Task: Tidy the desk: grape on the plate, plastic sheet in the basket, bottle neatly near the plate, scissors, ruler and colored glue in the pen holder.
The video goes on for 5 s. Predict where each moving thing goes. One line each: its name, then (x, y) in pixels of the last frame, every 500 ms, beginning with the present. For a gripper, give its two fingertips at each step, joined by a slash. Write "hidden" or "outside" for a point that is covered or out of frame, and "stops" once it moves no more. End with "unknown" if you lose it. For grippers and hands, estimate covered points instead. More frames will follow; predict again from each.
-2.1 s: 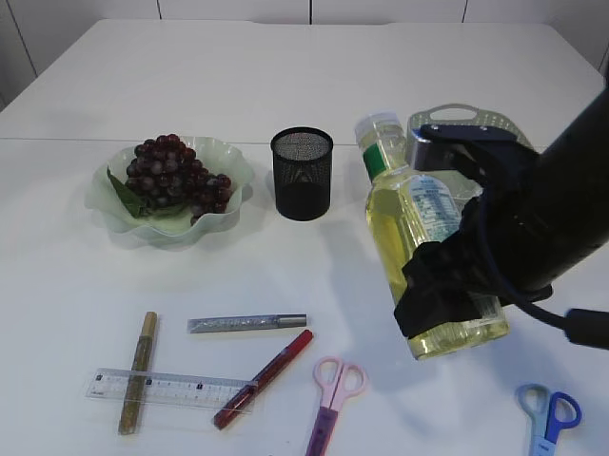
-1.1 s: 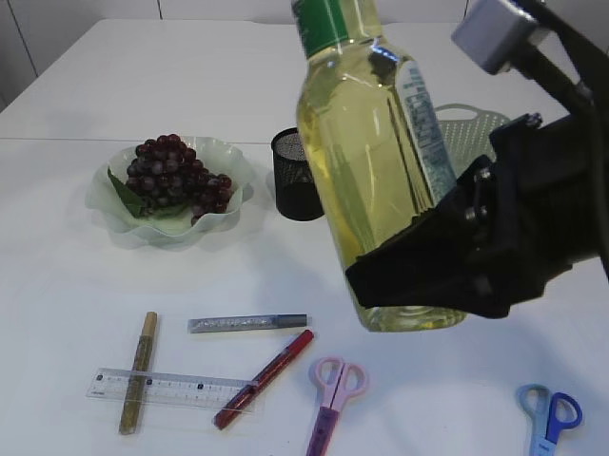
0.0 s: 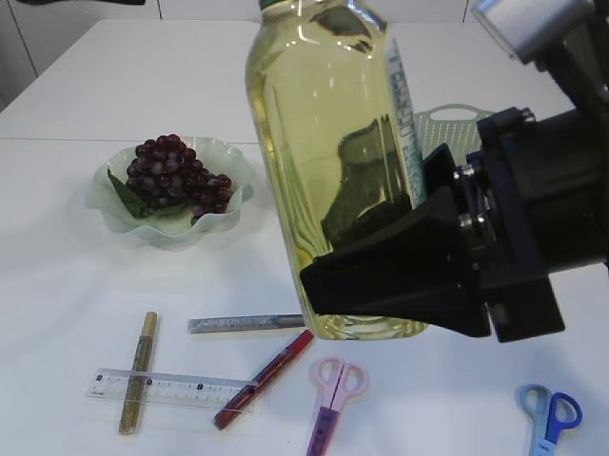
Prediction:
bottle of yellow tea: (337, 150) (322, 157) (307, 163) (313, 132) (335, 128) (355, 112) (354, 98) (355, 100) (354, 124) (341, 139) (332, 148)
robot's left gripper: outside outside (122, 39)/(123, 40) (124, 44)/(124, 45) (151, 39)/(151, 42) (157, 48)/(156, 49) (158, 57)/(161, 52) (246, 115)/(250, 101) (290, 125)/(298, 111) (301, 132)/(309, 121) (301, 134)/(309, 123)
robot's right gripper: (307, 297)/(327, 243) (300, 302)/(318, 246) (280, 328)/(293, 268) (272, 269)/(281, 227) (290, 254)/(300, 223) (309, 216)/(321, 196) (307, 201)/(320, 185) (306, 197)/(320, 186) (311, 223)/(324, 212) (295, 237)/(310, 227) (288, 245)/(302, 233)

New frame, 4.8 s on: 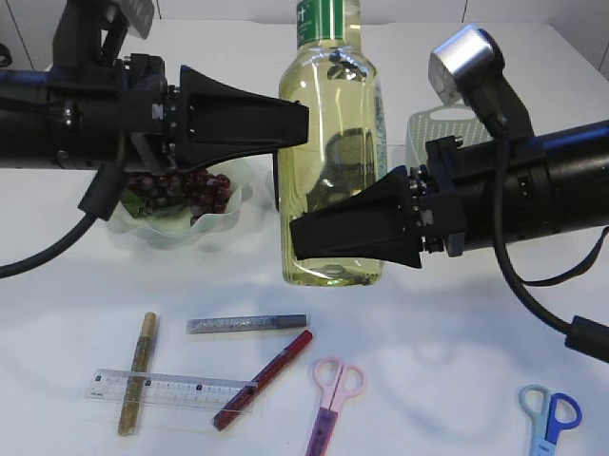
bottle of yellow tea: (332, 147) (332, 149) (332, 150) (332, 152) (333, 153) (333, 154) (341, 152) (345, 151) (345, 151) (350, 158) (347, 156)
robot's left gripper: (301, 134)/(309, 123) (301, 136)/(309, 120) (300, 138)/(309, 119) (301, 143)/(310, 122) (309, 156)/(321, 132) (320, 146)/(332, 124) (358, 147)/(372, 127) (361, 149)/(373, 132) (361, 148)/(372, 132) (362, 148)/(373, 132) (364, 152)/(374, 139)
robot's right gripper: (288, 244)/(302, 233) (288, 244)/(303, 233) (289, 250)/(304, 239) (290, 251)/(304, 240) (289, 254)/(303, 242) (289, 254)/(303, 244) (294, 250)/(310, 242) stops

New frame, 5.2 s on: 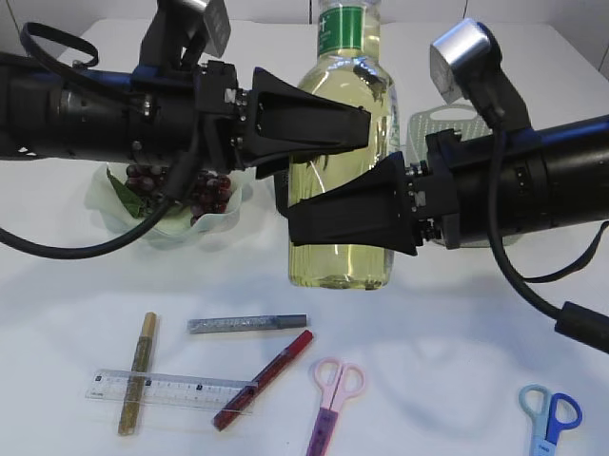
bottle of yellow tea: (344, 150) (336, 151) (319, 144) (304, 142) (286, 136) (283, 140) (281, 141) (276, 153) (251, 172) (181, 206) (122, 199)
robot's left gripper: (355, 141)/(364, 125) (350, 139)/(359, 123) (334, 140)/(343, 126) (321, 135)/(331, 121) (303, 129)/(312, 115) (302, 134)/(311, 120) (301, 132)/(310, 118) (297, 145)/(307, 136) (276, 166)/(288, 169) (201, 194)/(219, 204) (133, 194)/(162, 202)
robot's right gripper: (284, 237)/(306, 229) (283, 235)/(303, 225) (282, 231)/(308, 224) (284, 241)/(311, 234) (287, 246)/(315, 241) (307, 286)/(329, 274) (381, 317)/(414, 304) (527, 297)/(582, 284) (552, 275)/(607, 258) (544, 241)/(600, 225) (544, 232)/(601, 216)

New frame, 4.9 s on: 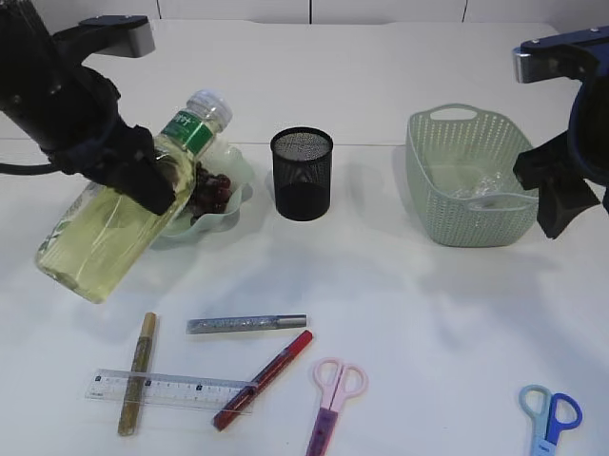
bottle of yellow tea: (128, 202) (89, 184) (50, 166) (11, 148) (8, 138) (26, 165) (42, 185) (43, 186) (57, 213) (77, 215) (93, 223)
robot's left gripper: (144, 192)/(171, 202) (78, 206)/(116, 212) (12, 216)/(54, 222) outside/(41, 148) outside/(34, 134) (27, 184)/(66, 184) (28, 175)/(67, 181) (29, 178)/(67, 181) (49, 203)/(86, 207) (74, 206)/(109, 211) (86, 206)/(120, 212)
robot's right gripper: (544, 232)/(601, 216) (544, 225)/(600, 209) (544, 225)/(600, 209) (544, 225)/(600, 209) (547, 225)/(602, 207) (552, 224)/(605, 204) (556, 223)/outside (563, 220)/outside (540, 188)/(592, 166) (534, 190)/(585, 168) (522, 182)/(572, 159)

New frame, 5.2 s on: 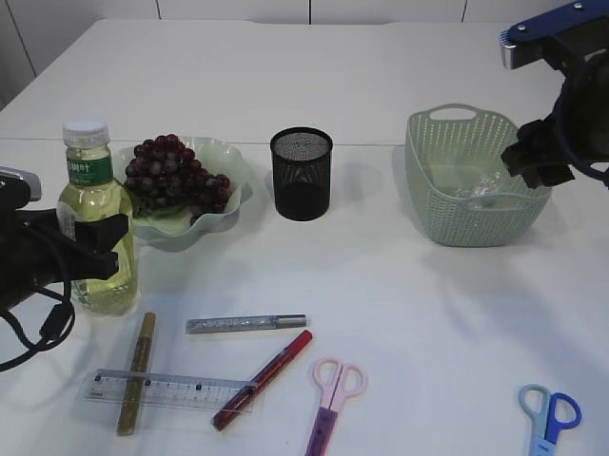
bottle of yellow tea: (98, 226) (101, 225) (103, 226) (101, 227) (99, 227) (96, 227) (81, 233) stops
robot's left gripper: (92, 214)/(125, 220) (95, 214)/(127, 220) (95, 214)/(133, 221) (92, 216)/(134, 224) (86, 215)/(131, 224) (84, 215)/(127, 223) (72, 205)/(127, 214) (73, 205)/(126, 214) (64, 186)/(117, 196) (53, 162)/(107, 171) (44, 144)/(100, 153)

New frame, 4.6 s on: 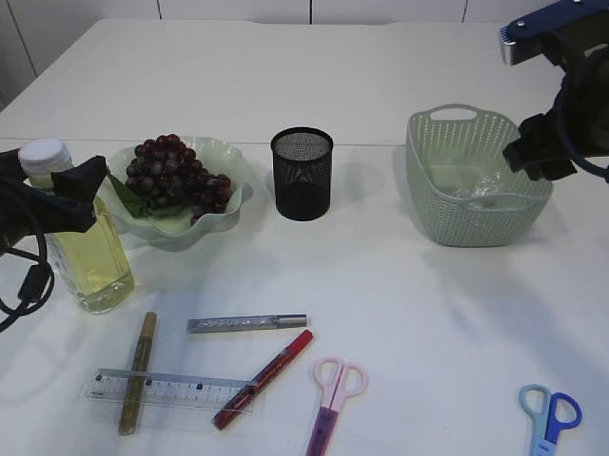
robot's left gripper: (51, 157)/(105, 166) (39, 135)/(96, 144) (10, 97)/(70, 106) outside/(37, 108) outside outside outside outside outside stops
robot's right gripper: (525, 172)/(572, 148) (525, 172)/(572, 148) (530, 177)/(577, 153) (549, 211)/(599, 189) (554, 262)/(607, 246) (537, 264)/(595, 256) (588, 356)/outside (583, 412)/outside (554, 440)/outside (531, 450)/outside (509, 428)/(568, 448)

